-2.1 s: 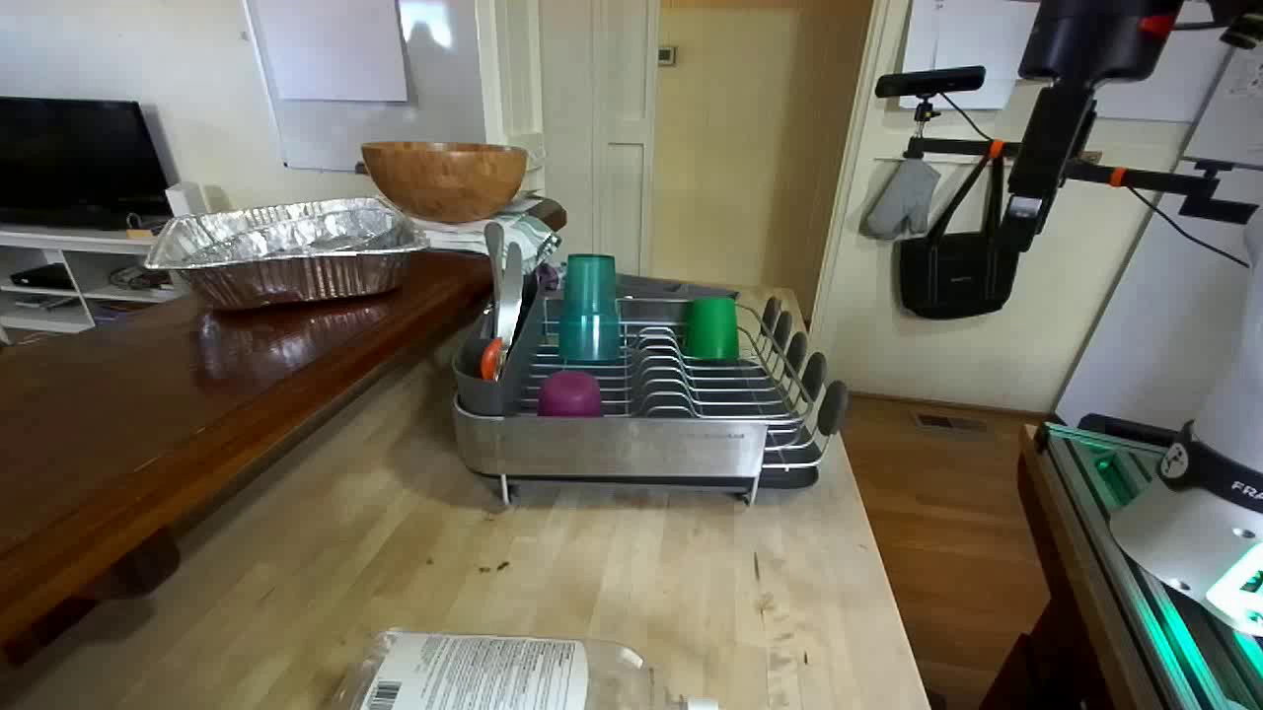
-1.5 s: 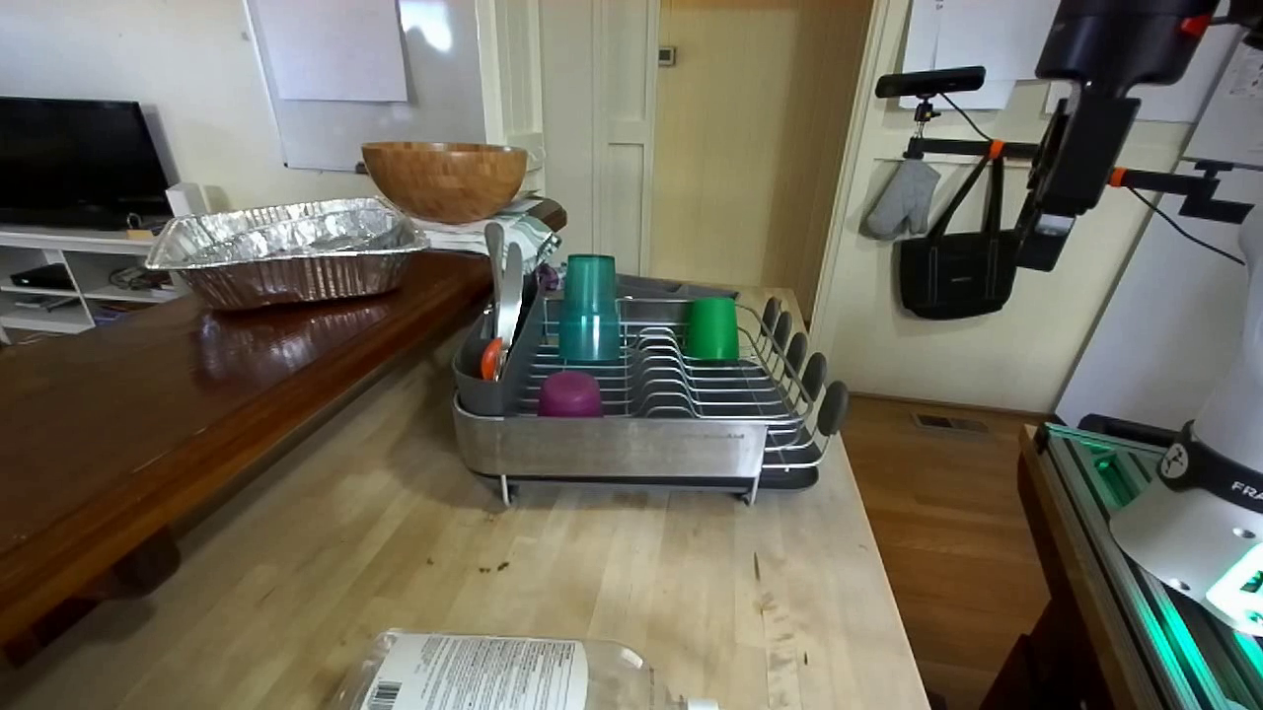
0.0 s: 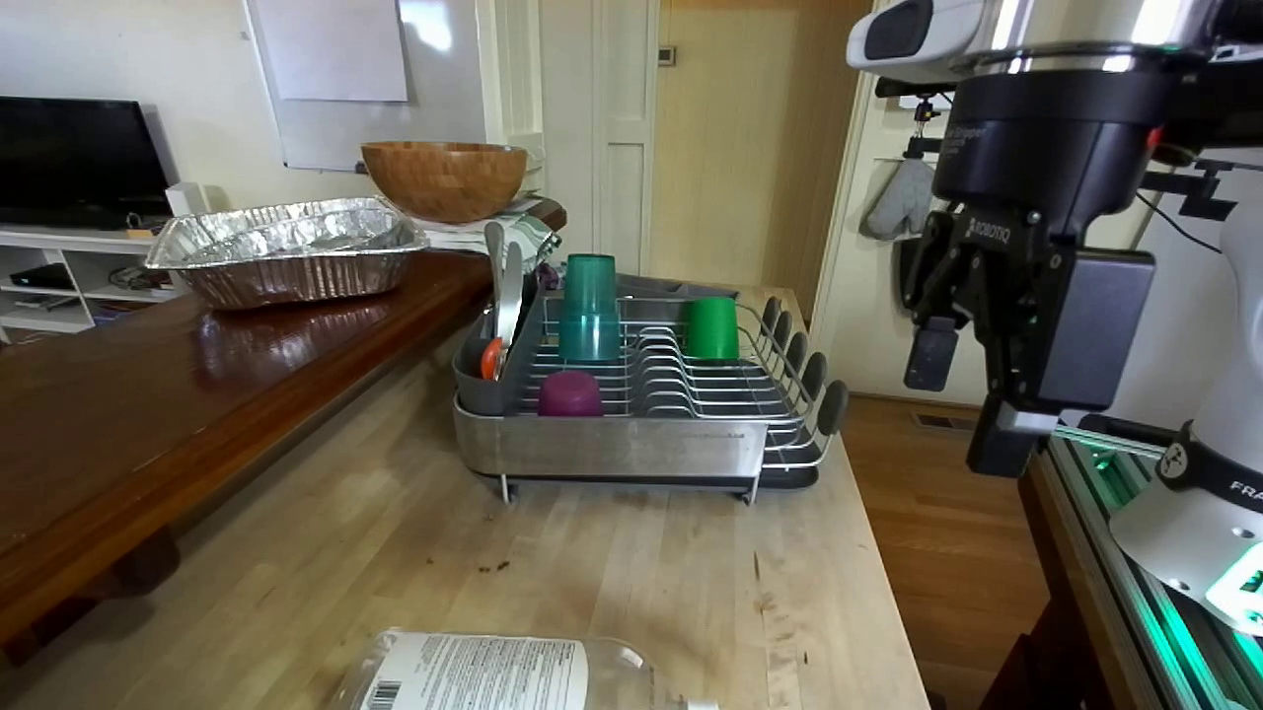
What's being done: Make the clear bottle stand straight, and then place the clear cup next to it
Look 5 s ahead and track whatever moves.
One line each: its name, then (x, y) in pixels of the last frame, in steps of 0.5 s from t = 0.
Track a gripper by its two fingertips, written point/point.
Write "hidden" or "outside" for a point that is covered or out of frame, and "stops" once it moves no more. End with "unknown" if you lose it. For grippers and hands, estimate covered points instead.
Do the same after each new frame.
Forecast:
clear pump bottle: (529, 698) (529, 698) (529, 698) (529, 698) (529, 698) (529, 698) (529, 698) (529, 697) (529, 690) (588, 652) (711, 593)
gripper: (918, 390)/(982, 468) (909, 504)/(998, 622) (876, 603)/outside (842, 633)/outside (812, 627)/outside (764, 639)/outside (728, 661)/outside (697, 659)/outside (689, 695)/outside (703, 670)/outside (849, 472)/(867, 518)

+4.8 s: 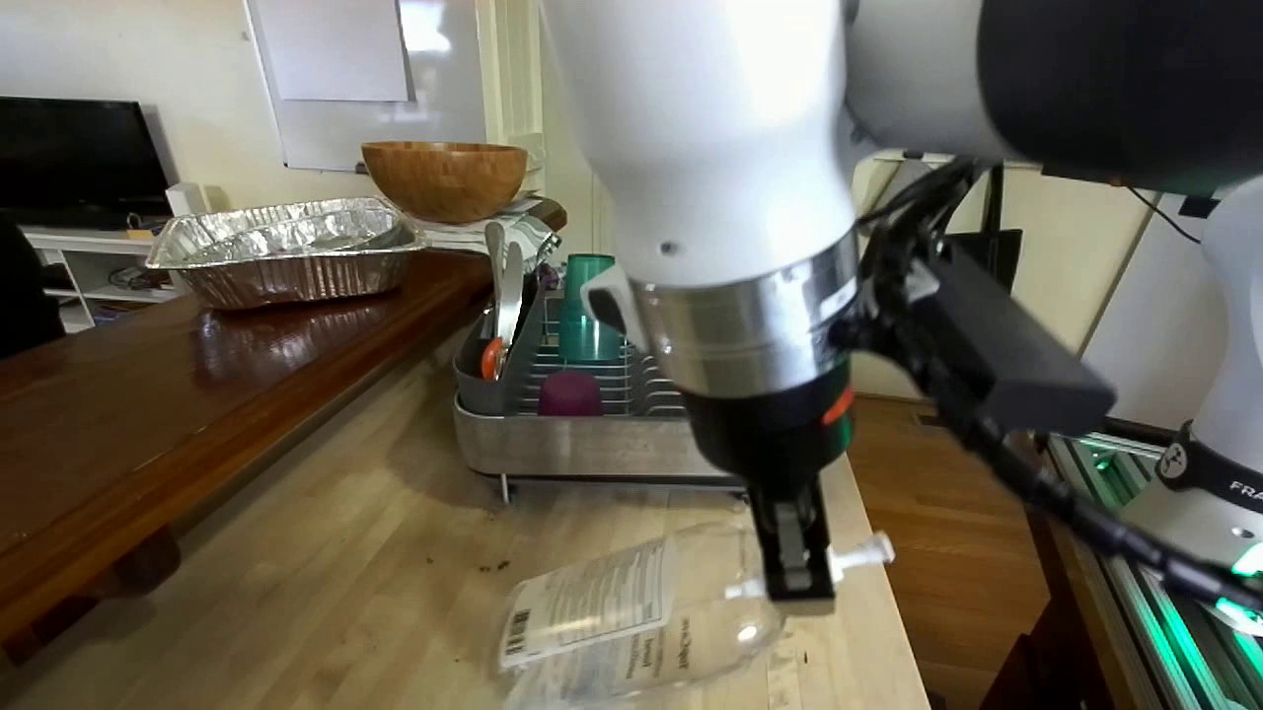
clear pump bottle: (663, 613) (783, 564) (835, 544) (837, 546) (825, 548) (798, 548) (786, 544) stops
gripper: (794, 550)/(802, 600) (875, 434)/(902, 474) (904, 412)/(933, 448) (893, 408)/(921, 444) (871, 405)/(908, 453) (816, 390)/(877, 484) (753, 360)/(777, 445) (716, 283)/(683, 316) (741, 293)/(685, 310) (737, 309)/(671, 322) (661, 339)/(588, 359)

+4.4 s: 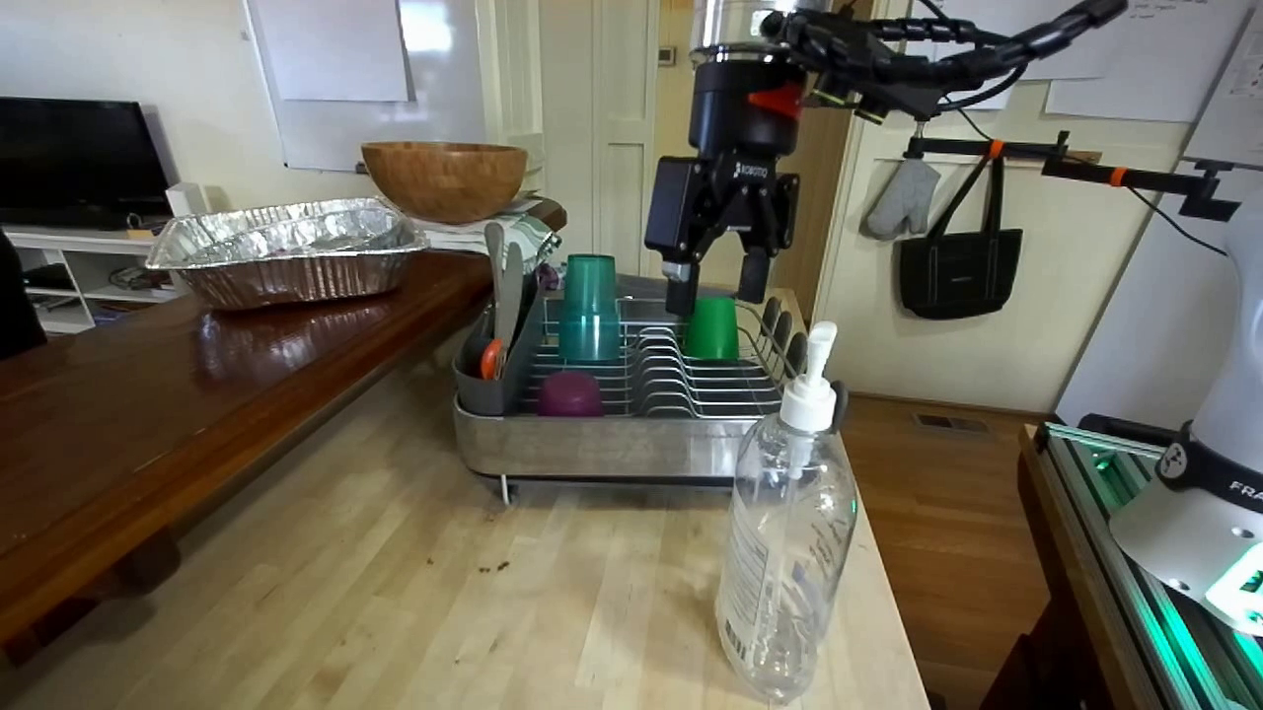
purple plastic cup: (570, 410) (570, 410) (570, 410) (570, 410) (570, 410) (570, 410) (570, 410) (571, 410) (576, 408) (579, 342) (576, 302)
gripper: (747, 302)/(685, 316) (677, 338)/(604, 357) (626, 336)/(557, 365) (611, 346)/(542, 379) (605, 340)/(561, 379) (603, 361)/(562, 403) (591, 368)/(542, 405) (591, 372)/(538, 405) (588, 383)/(547, 407) (608, 326)/(563, 343) (594, 254)/(541, 256)

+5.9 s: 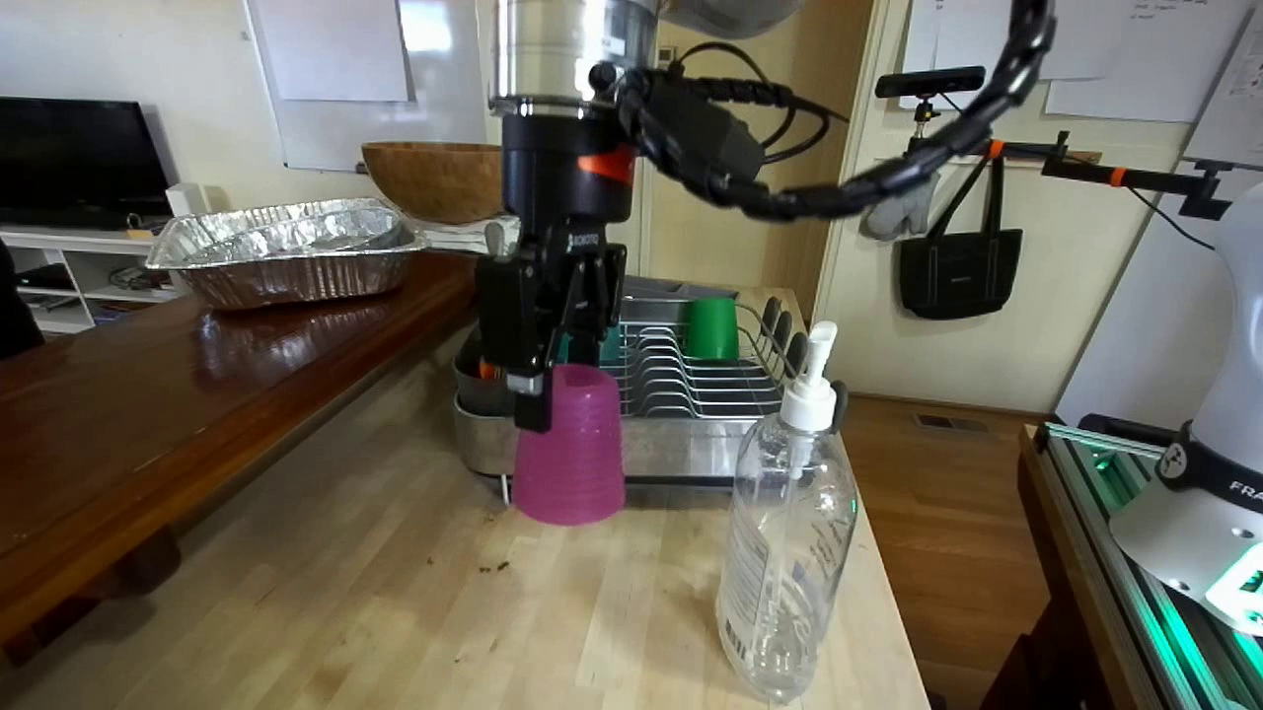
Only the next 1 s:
purple plastic cup: (568, 446) (547, 543) (523, 590)
gripper: (579, 393)/(537, 426) (552, 477)/(510, 537) (531, 522)/(481, 586)

